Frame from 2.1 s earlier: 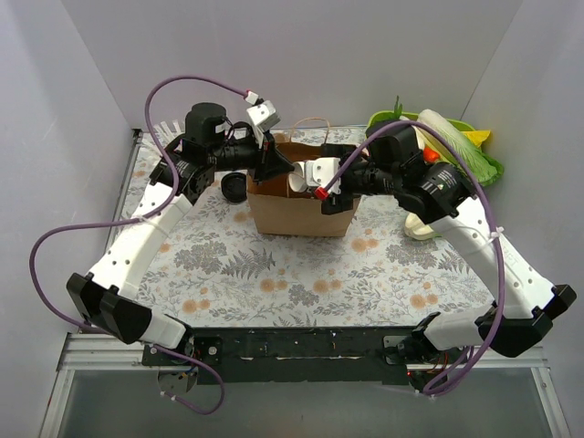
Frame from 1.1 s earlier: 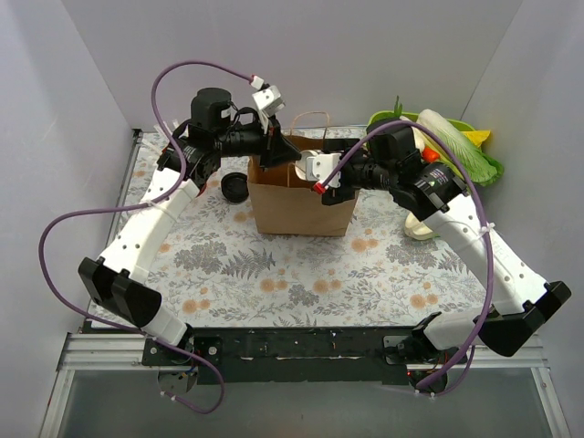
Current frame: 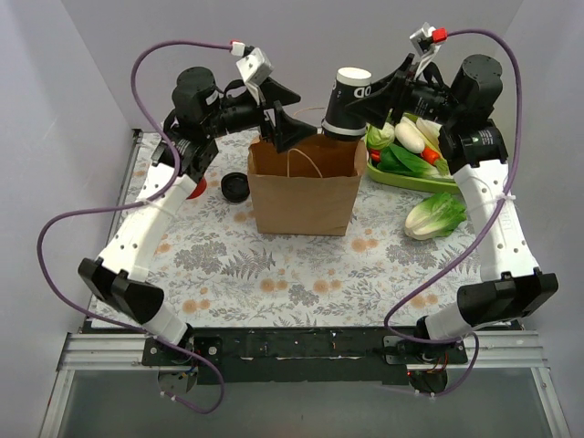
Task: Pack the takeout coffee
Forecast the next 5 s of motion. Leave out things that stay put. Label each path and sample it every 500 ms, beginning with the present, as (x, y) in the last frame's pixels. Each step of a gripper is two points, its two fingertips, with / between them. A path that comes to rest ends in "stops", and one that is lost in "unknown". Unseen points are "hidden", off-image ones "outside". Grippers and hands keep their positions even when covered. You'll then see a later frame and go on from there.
black lidded coffee cup: (348, 104) (356, 137) (364, 170) (355, 223) (345, 276) (344, 283) (340, 272) (339, 268) (347, 264) (348, 258) (344, 256)
robot's left gripper: (301, 99)/(318, 129) (328, 83)/(344, 115) (316, 90)/(338, 121) (264, 90)/(296, 123) (223, 145)/(255, 179) (228, 187)/(250, 225) (295, 249)/(300, 282) (319, 258)/(338, 283) (321, 261)/(343, 281) (310, 253)/(334, 272) (297, 258)/(319, 274)
robot's right gripper: (347, 103)/(357, 91) (357, 118)/(363, 111) (364, 171)/(368, 154) (353, 283)/(348, 259) (340, 297)/(335, 277) (338, 301)/(331, 272) (360, 257)/(368, 224) (386, 226)/(409, 203) (388, 224)/(410, 200) (386, 260)/(391, 243) (364, 278)/(363, 270)

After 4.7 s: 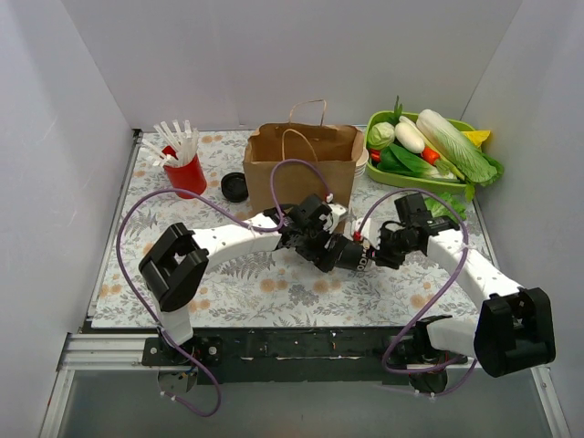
black lidded coffee cup: (348, 255) (340, 256) (333, 258) (327, 261) (321, 265) (308, 267) (295, 263) (293, 262) (291, 260) (288, 258) (287, 258)
robot's left gripper: (308, 250)/(332, 268) (294, 260)/(317, 274) (298, 262)/(317, 271) (300, 273)/(318, 280) (297, 271)/(318, 278) (294, 268)/(317, 272) (281, 272)/(307, 278) (276, 274)/(304, 280) (278, 278)/(299, 282) (281, 279)/(297, 289) (268, 252)/(276, 277)
robot's right gripper: (376, 264)/(377, 251) (357, 284)/(356, 275) (351, 275)/(349, 267) (351, 255)/(351, 254) (341, 269)/(341, 268) (321, 282)/(321, 281) (305, 282)/(305, 282) (314, 276)/(316, 273) (326, 251)/(332, 241) (332, 235)/(343, 210) (323, 233)/(328, 211)

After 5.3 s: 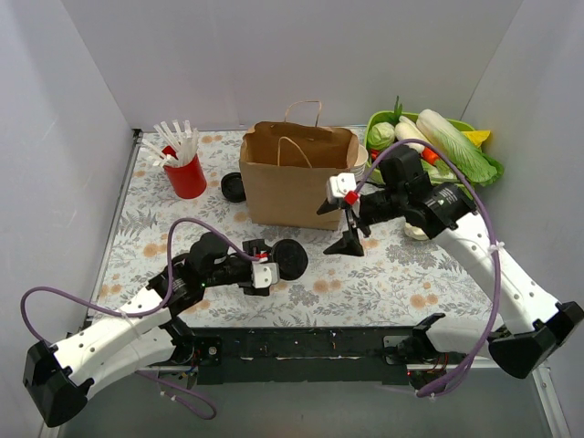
brown paper bag: (297, 174) (297, 174) (297, 174) (297, 174) (297, 174) (297, 174) (297, 174) (297, 174) (297, 174) (300, 178) (306, 184)
black lidded coffee cup: (287, 260) (291, 261) (290, 243) (289, 237) (287, 231) (286, 225) (294, 224) (315, 227) (331, 240) (337, 232) (350, 160)
robot's left gripper: (274, 250)/(277, 277) (279, 250)/(280, 277) (271, 233)/(277, 259) (266, 222)/(276, 246) (266, 223)/(277, 247) (267, 224)/(278, 248) (263, 218)/(280, 251) (254, 165)/(281, 201) (256, 81)/(277, 106) (285, 131)/(288, 136) (286, 150)/(286, 151)
robot's right gripper: (322, 250)/(317, 212) (303, 273)/(288, 236) (294, 258)/(294, 221) (278, 236)/(291, 207) (279, 234)/(292, 205) (281, 233)/(292, 207) (286, 233)/(296, 207) (324, 238)/(331, 207) (343, 258)/(346, 225) (345, 246)/(349, 212) (361, 180)/(378, 131)

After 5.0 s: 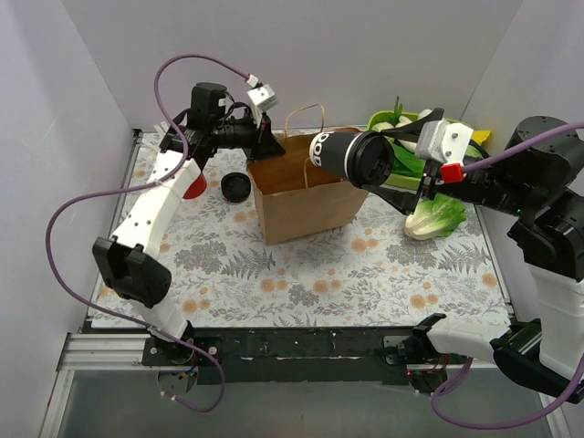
brown paper bag: (307, 184) (297, 205) (296, 213) (287, 227) (288, 253) (294, 244) (295, 243) (296, 243) (295, 241) stops
black lidded coffee cup: (351, 156) (337, 167) (323, 193) (307, 206) (303, 241) (305, 242) (297, 244) (286, 250) hidden hidden hidden
robot's left gripper: (285, 150)/(286, 151) (275, 169)/(276, 170) (275, 174)/(277, 177) (274, 173)/(277, 177) (253, 133)/(272, 152) (248, 193)/(267, 204) (246, 204)/(265, 212) (246, 220)/(265, 221) (243, 224)/(261, 223) (239, 232)/(256, 231) (237, 234)/(254, 233)
robot's right gripper: (360, 180)/(378, 131) (346, 188)/(356, 142) (335, 207)/(335, 166) (318, 213)/(312, 176) (330, 252)/(316, 217) (322, 258)/(305, 224) (313, 256)/(295, 225) (297, 266)/(279, 236) (292, 262)/(279, 231) (287, 254)/(277, 223) (288, 259)/(275, 229)

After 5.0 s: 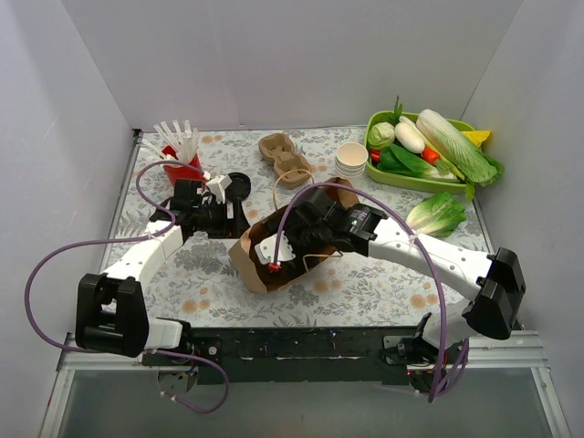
brown paper bag: (293, 236) (298, 252) (297, 250) (295, 240) (294, 229) (294, 220) (304, 218) (311, 218) stops
black lidded coffee cup: hidden hidden hidden hidden hidden hidden hidden (299, 235) (300, 232) (298, 206) (302, 181)
robot's left gripper: (236, 233)/(254, 233) (233, 222)/(251, 221) (232, 223)/(250, 223) (232, 225)/(250, 225) (231, 226)/(250, 226) (230, 224)/(249, 224) (229, 221)/(247, 221) (230, 219)/(248, 221) (227, 205)/(245, 209) (229, 203)/(246, 208) (230, 201)/(247, 206)
robot's right gripper: (289, 260)/(276, 230) (301, 270)/(287, 241) (297, 267)/(284, 239) (291, 268)/(274, 241) (282, 271)/(263, 246) (282, 265)/(264, 241) (292, 254)/(278, 230) (294, 253)/(285, 227) (301, 254)/(291, 227) (299, 222)/(291, 189) (298, 186)/(296, 148)

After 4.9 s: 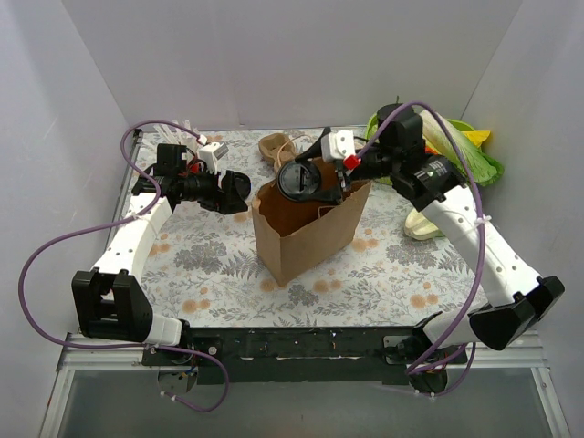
black lidded coffee cup: (299, 181) (320, 183) (343, 260) (334, 287) (335, 293) (343, 290) (350, 288) (352, 291) stops
robot's left gripper: (230, 201)/(247, 207) (229, 197)/(246, 204) (224, 200)/(242, 208) (220, 209)/(239, 216) (220, 213)/(239, 221) (223, 218)/(241, 225) (227, 222)/(245, 229) (228, 224)/(245, 230) stops
robot's right gripper: (298, 196)/(295, 159) (322, 200)/(319, 155) (343, 282)/(333, 246) (337, 300)/(327, 269) (335, 307)/(325, 278) (347, 301)/(334, 272) (354, 300)/(340, 272) (359, 301)/(345, 270) (352, 290)/(348, 261) (348, 294)/(351, 264) (346, 298)/(350, 269)

